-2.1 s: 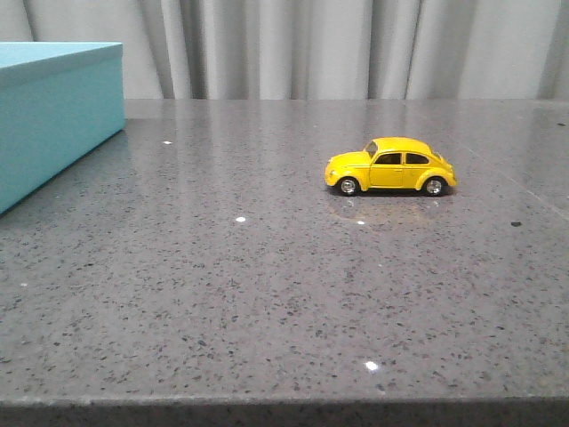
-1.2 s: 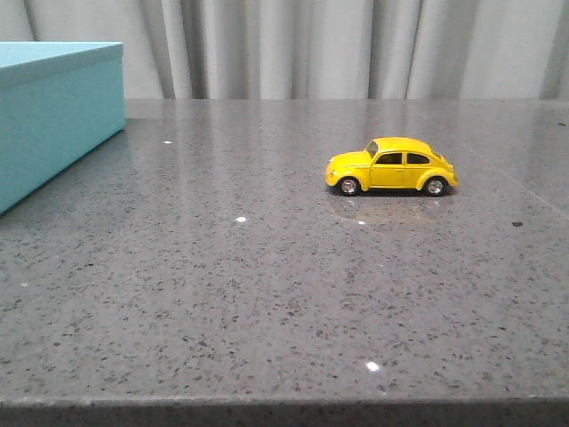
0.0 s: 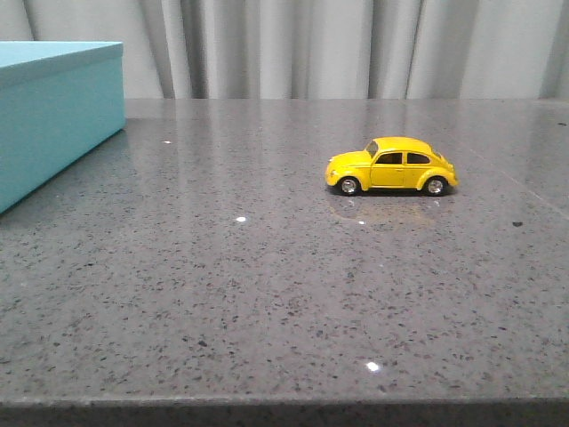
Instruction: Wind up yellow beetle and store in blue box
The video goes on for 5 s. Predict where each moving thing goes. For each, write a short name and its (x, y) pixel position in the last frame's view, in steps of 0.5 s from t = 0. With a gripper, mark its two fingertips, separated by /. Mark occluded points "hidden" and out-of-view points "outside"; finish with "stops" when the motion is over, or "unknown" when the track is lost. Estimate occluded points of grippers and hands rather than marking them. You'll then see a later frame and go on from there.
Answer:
yellow toy beetle car: (391, 167) (391, 167) (391, 167) (391, 167) (391, 167) (391, 167) (391, 167) (392, 167) (395, 167) (471, 167) (515, 167)
robot's right gripper: outside outside outside outside (485, 16)/(552, 27) (359, 67)/(428, 80) (344, 123)/(410, 134) (341, 140)/(407, 150) (349, 147)/(415, 154) (413, 142)/(483, 142) (551, 146)/outside

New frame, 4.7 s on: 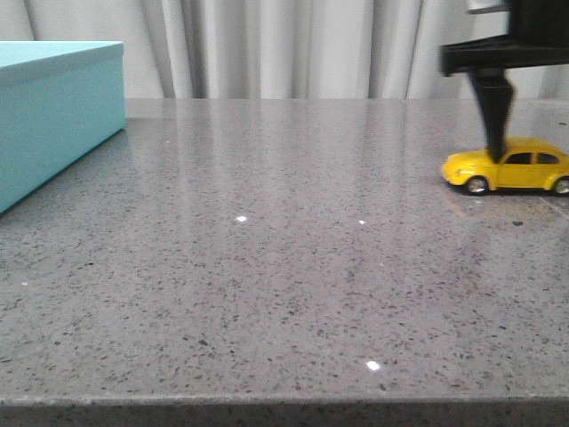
yellow toy beetle car: (514, 167) (516, 166) (301, 167) (108, 170) (108, 170) (108, 170) (108, 170) (108, 170) (126, 112) (149, 34) hidden
robot's left gripper: outside outside outside outside outside (102, 21)/(117, 38) (131, 111)/(134, 133) (136, 140)/(140, 161) (137, 150)/(138, 163) outside outside
robot's right gripper: (476, 146)/(551, 146) (560, 100)/outside outside outside outside outside stops

